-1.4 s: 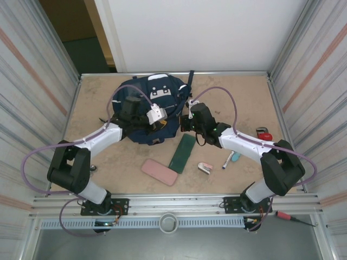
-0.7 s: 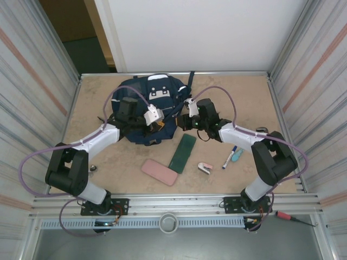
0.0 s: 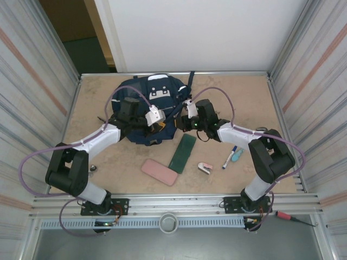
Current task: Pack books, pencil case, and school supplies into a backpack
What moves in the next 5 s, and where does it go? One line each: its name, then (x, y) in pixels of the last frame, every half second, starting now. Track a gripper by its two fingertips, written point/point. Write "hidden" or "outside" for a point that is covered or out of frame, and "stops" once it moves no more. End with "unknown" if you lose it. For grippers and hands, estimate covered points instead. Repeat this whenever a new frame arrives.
navy backpack: (150, 108) (150, 109) (150, 109) (150, 109) (152, 110) (152, 111) (153, 111) (152, 112) (152, 113) (154, 114) (156, 115)
left gripper: (162, 125)/(164, 127) (162, 126)/(164, 127) (162, 126)/(164, 128) (161, 126)/(163, 127) (158, 124)/(160, 125) (161, 127)/(163, 129) (167, 129)/(168, 131) (169, 126)/(171, 128) (164, 122)/(166, 124) (168, 123)/(170, 125) (173, 124)/(174, 127)
right gripper: (175, 121)/(176, 124) (174, 122)/(175, 125) (173, 123)/(174, 127) (174, 122)/(175, 125) (179, 116)/(180, 119) (181, 115)/(181, 118) (181, 117)/(182, 120) (180, 117)/(181, 121) (182, 116)/(182, 119) (183, 116)/(184, 119) (185, 116)/(185, 119)

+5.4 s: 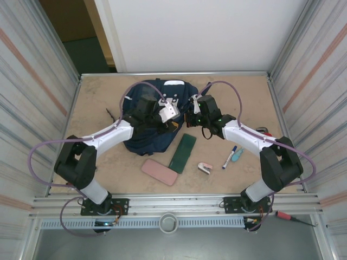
navy backpack: (156, 115) (155, 115) (154, 115) (154, 116) (156, 117) (155, 118) (151, 116) (152, 105) stops
left gripper: (174, 125)/(176, 127) (167, 121)/(169, 123) (164, 120)/(166, 122) (166, 123)/(168, 125) (168, 127)/(168, 129) (165, 129)/(165, 132) (153, 127)/(153, 131) (153, 115)/(153, 118) (163, 115)/(163, 119) (172, 117)/(171, 120) (170, 117)/(169, 120)
right gripper: (184, 116)/(185, 119) (185, 114)/(186, 118) (195, 107)/(195, 110) (191, 102)/(194, 110) (186, 107)/(190, 114) (186, 113)/(187, 117) (176, 118)/(177, 121) (178, 115)/(180, 120) (186, 110)/(188, 116) (185, 114)/(186, 118) (184, 116)/(185, 120)

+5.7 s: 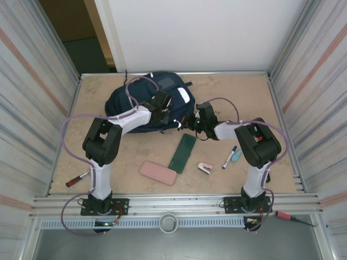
navy backpack: (151, 103) (150, 104) (150, 105) (151, 106) (155, 105) (165, 103) (166, 103) (169, 104) (171, 104) (169, 108) (169, 109)
left gripper: (168, 118)/(165, 120) (165, 119)/(163, 121) (163, 121)/(161, 123) (162, 124)/(160, 126) (160, 122)/(158, 124) (153, 121)/(152, 123) (159, 122)/(158, 125) (163, 124)/(161, 126) (171, 124)/(170, 127) (165, 134)/(164, 137) (160, 135)/(159, 138)
right gripper: (183, 120)/(183, 123) (182, 121)/(183, 124) (183, 121)/(183, 124) (183, 121)/(184, 124) (188, 119)/(188, 122) (195, 115)/(196, 119) (188, 120)/(191, 126) (194, 118)/(195, 121) (198, 117)/(199, 120) (188, 128)/(189, 131) (183, 120)/(184, 123)

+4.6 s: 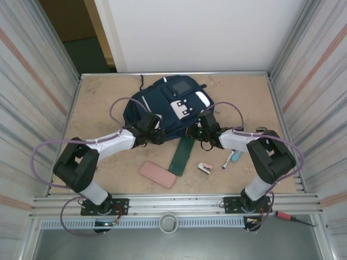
navy backpack: (169, 109) (169, 109) (169, 109) (169, 109) (169, 109) (173, 109) (174, 109) stops
left gripper: (164, 136)/(163, 139) (159, 135)/(159, 138) (157, 134)/(157, 137) (156, 133)/(156, 136) (155, 132)/(155, 135) (157, 130)/(157, 132) (158, 130)/(158, 133) (158, 130)/(158, 133) (160, 131)/(160, 134) stops
right gripper: (187, 129)/(187, 133) (182, 118)/(183, 122) (171, 127)/(173, 130) (164, 131)/(166, 133) (164, 128)/(166, 130) (168, 121)/(170, 123) (169, 120)/(172, 122) (170, 120)/(172, 122) (171, 120)/(173, 122) (172, 119)/(174, 121) (173, 117)/(175, 119)

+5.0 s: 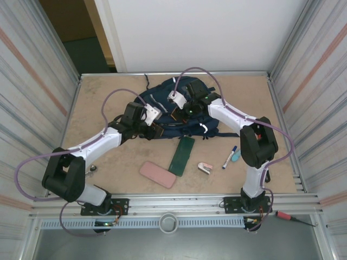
navy backpack: (177, 109) (181, 110) (183, 111) stops
left gripper: (162, 131)/(161, 134) (163, 129)/(162, 132) (161, 127)/(160, 130) (162, 126)/(161, 129) (163, 126)/(162, 128) (164, 125)/(163, 128) (161, 124)/(160, 126) (153, 122)/(153, 125) (158, 128)/(158, 131) (158, 128)/(158, 131) (152, 119)/(151, 122)

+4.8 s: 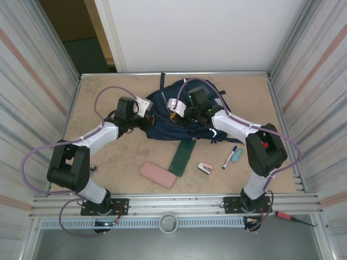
navy backpack: (187, 111) (183, 110) (183, 110) (179, 106) (178, 105) (178, 105) (177, 104) (177, 103) (172, 103) (164, 106) (164, 106)
left gripper: (153, 120)/(153, 123) (149, 117)/(148, 120) (149, 116)/(148, 119) (151, 122)/(151, 124) (157, 125)/(157, 128) (161, 127)/(160, 130) (160, 126)/(159, 129) (156, 125)/(155, 127) (157, 123)/(156, 126) (167, 129)/(166, 132) (167, 129)/(166, 132)
right gripper: (171, 118)/(173, 120) (184, 124)/(186, 127) (194, 133)/(195, 136) (206, 117)/(207, 120) (193, 123)/(200, 131) (179, 129)/(190, 140) (180, 125)/(188, 133) (191, 120)/(194, 125) (197, 112)/(204, 120) (188, 125)/(202, 135) (189, 129)/(192, 134)

